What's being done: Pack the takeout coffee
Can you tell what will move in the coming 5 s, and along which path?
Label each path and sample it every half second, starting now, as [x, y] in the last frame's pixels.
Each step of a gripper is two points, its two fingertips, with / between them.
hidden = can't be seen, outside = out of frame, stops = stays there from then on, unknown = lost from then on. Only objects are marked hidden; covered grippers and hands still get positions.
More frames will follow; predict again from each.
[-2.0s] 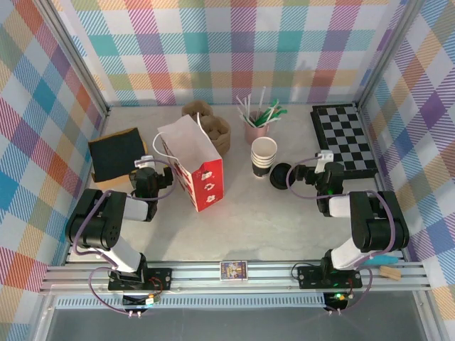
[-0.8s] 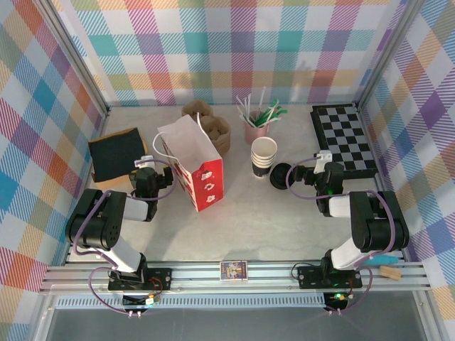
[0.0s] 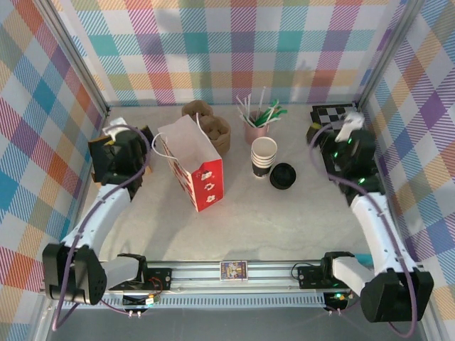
red and white paper bag: [193, 163] [193, 163] [193, 163] [193, 163] [191, 162] [185, 160] [181, 159] stops
robot's left gripper: [115, 142]/[141, 131] [116, 133]/[143, 118] [139, 168]/[167, 155] [162, 166]/[183, 156] [172, 161]/[176, 159] [164, 155]/[164, 155] [149, 156]/[169, 148] [137, 155]/[162, 143] [134, 162]/[158, 150] [131, 163]/[155, 152] [130, 163]/[154, 151]
robot's right gripper: [314, 127]/[341, 131] [304, 122]/[324, 136] [283, 138]/[300, 148] [279, 141]/[295, 149] [280, 140]/[294, 148] [277, 144]/[290, 150] [275, 146]/[286, 150] [272, 145]/[281, 149] [271, 146]/[279, 149] [272, 147]/[277, 149] [273, 143]/[276, 144]

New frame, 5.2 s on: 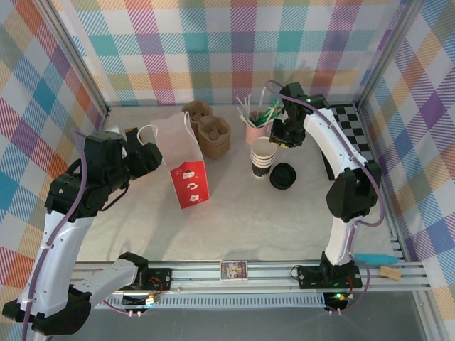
black paper coffee cup: [263, 153] [263, 153] [262, 153] [262, 150] [261, 140] [262, 131] [267, 136] [266, 182] [262, 200] [259, 199] [256, 198]
robot's left gripper: [130, 164]/[154, 152] [129, 165]/[154, 153] [129, 166]/[154, 154] [129, 166]/[154, 154] [130, 165]/[154, 154] [128, 160]/[152, 149] [125, 150]/[148, 139] [146, 167]/[165, 161] [197, 187]/[217, 189] [221, 202]/[241, 204] [224, 206]/[244, 207]
robot's right gripper: [273, 143]/[279, 145] [272, 145]/[279, 147] [272, 147]/[275, 148] [274, 147]/[274, 147] [274, 138]/[274, 138] [275, 126]/[275, 126] [283, 124]/[284, 125] [280, 182]/[280, 182] [274, 196]/[275, 196] [269, 195]/[269, 195] [265, 194]/[270, 195]

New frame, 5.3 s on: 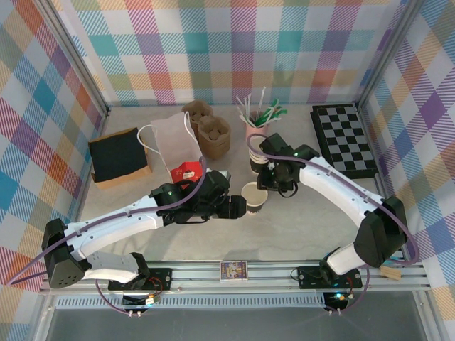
black plastic cup lid: [283, 175] [283, 175] [283, 175] [283, 175] [283, 175] [283, 175] [283, 175] [283, 174] [285, 170] [280, 165] [270, 159]
robot's left gripper: [222, 206]/[242, 206] [220, 204]/[240, 204] [217, 202]/[237, 201] [216, 200]/[235, 199] [214, 200]/[233, 198] [212, 200]/[231, 198] [211, 201]/[230, 199] [211, 200]/[230, 199] [210, 200]/[229, 199] [212, 196]/[231, 195] [226, 183]/[239, 181]
robot's right gripper: [262, 186]/[272, 188] [277, 175]/[285, 176] [273, 173]/[282, 174] [272, 171]/[281, 171] [269, 170]/[278, 170] [269, 170]/[277, 170] [269, 171]/[276, 171] [271, 171]/[275, 171] [273, 169]/[276, 170] [275, 159]/[278, 160] [266, 165]/[268, 166]

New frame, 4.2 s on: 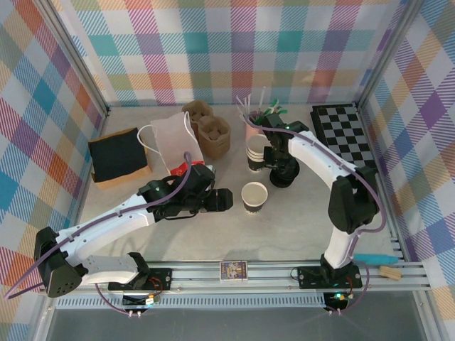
black plastic cup lid: [287, 168] [276, 162] [266, 157] [255, 151] [252, 149] [249, 147] [249, 144] [250, 142] [252, 142] [255, 145] [256, 145]
robot's left gripper: [209, 201]/[229, 200] [219, 189]/[236, 187] [231, 176]/[242, 176] [238, 163]/[243, 165] [239, 156]/[240, 159] [243, 152]/[242, 155] [243, 149]/[240, 151] [246, 148]/[241, 150] stops
robot's right gripper: [274, 166]/[277, 166] [274, 158]/[277, 158] [265, 158]/[266, 159] [262, 147]/[261, 148] [264, 143]/[262, 144] [259, 145]/[257, 145] [261, 143]/[259, 143] [261, 140]/[259, 140] [264, 143]/[262, 143] [269, 150]/[266, 149] [267, 151]/[265, 151]

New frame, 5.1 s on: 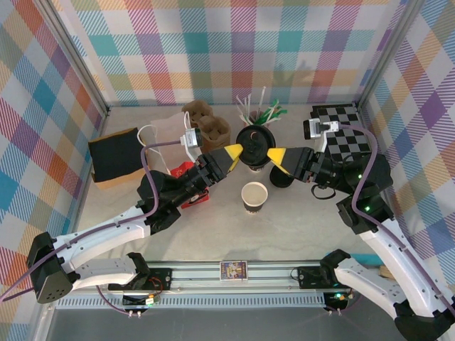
black plastic cup lid: [256, 146] [255, 152] [253, 158] [253, 165] [254, 175] [255, 184] [255, 188] [255, 191] stops
robot's left gripper: [244, 147]/[242, 148] [243, 150]/[242, 150] [241, 157]/[241, 156] [241, 169]/[242, 168] [243, 180]/[245, 178] [246, 186]/[249, 184] [246, 191]/[250, 190] [245, 193]/[250, 191] stops
robot's right gripper: [267, 152]/[266, 152] [266, 155]/[266, 155] [265, 160]/[265, 160] [264, 171]/[264, 171] [266, 182]/[267, 183] [268, 188]/[269, 190] [268, 193]/[269, 194] stops

